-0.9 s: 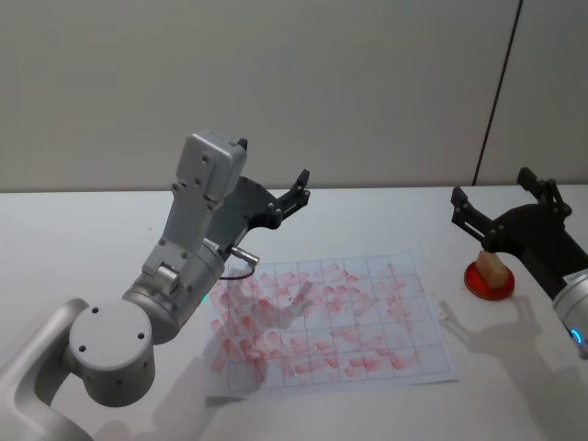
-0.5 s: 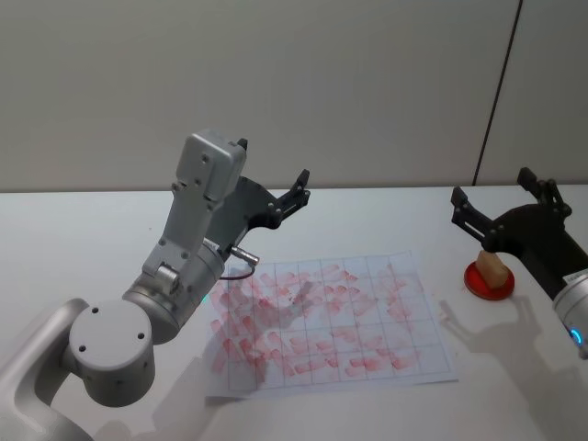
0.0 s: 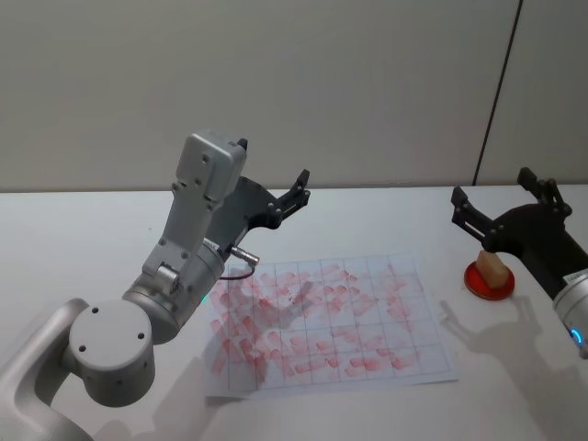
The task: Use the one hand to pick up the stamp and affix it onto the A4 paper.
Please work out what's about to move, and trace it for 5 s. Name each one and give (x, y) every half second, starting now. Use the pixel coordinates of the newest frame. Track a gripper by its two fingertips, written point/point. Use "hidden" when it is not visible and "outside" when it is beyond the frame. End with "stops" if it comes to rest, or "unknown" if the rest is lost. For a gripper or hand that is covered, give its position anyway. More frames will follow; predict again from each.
wooden stamp: (492, 269) (492, 269) (492, 269) (492, 269) (494, 269) (495, 270) (496, 271) (492, 269) (466, 251) (440, 234) (411, 245)
robot's right gripper: (456, 197)/(519, 178) (471, 202)/(531, 186) (473, 230)/(528, 217) (462, 258)/(515, 244) (476, 268)/(508, 260) (490, 271)/(502, 268) (489, 276)/(502, 273) (488, 273)/(500, 270) (472, 226)/(484, 222) (436, 229)/(448, 225) (402, 250)/(414, 245)

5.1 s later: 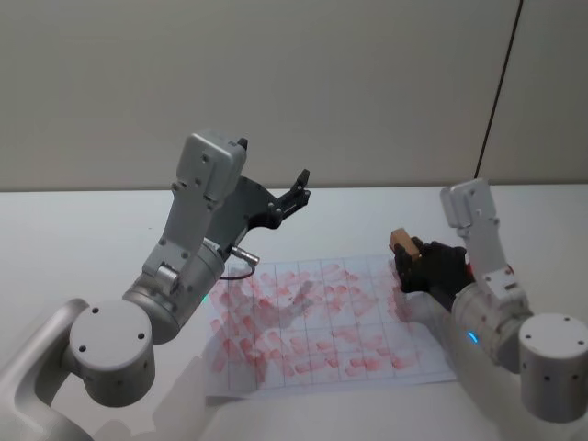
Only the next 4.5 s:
wooden stamp: (405, 249) (401, 256) (403, 263) (402, 263) (398, 258) (397, 234) (425, 191) (450, 202) (473, 228) (496, 253)
robot's right gripper: (399, 251)/(411, 246) (394, 259)/(405, 254) (397, 265)/(409, 261) (394, 267)/(406, 263) (391, 270)/(402, 266) (388, 245)/(400, 242) (414, 190)/(427, 187) (477, 197)/(491, 194) (500, 231)/(514, 229) (495, 257)/(508, 254)

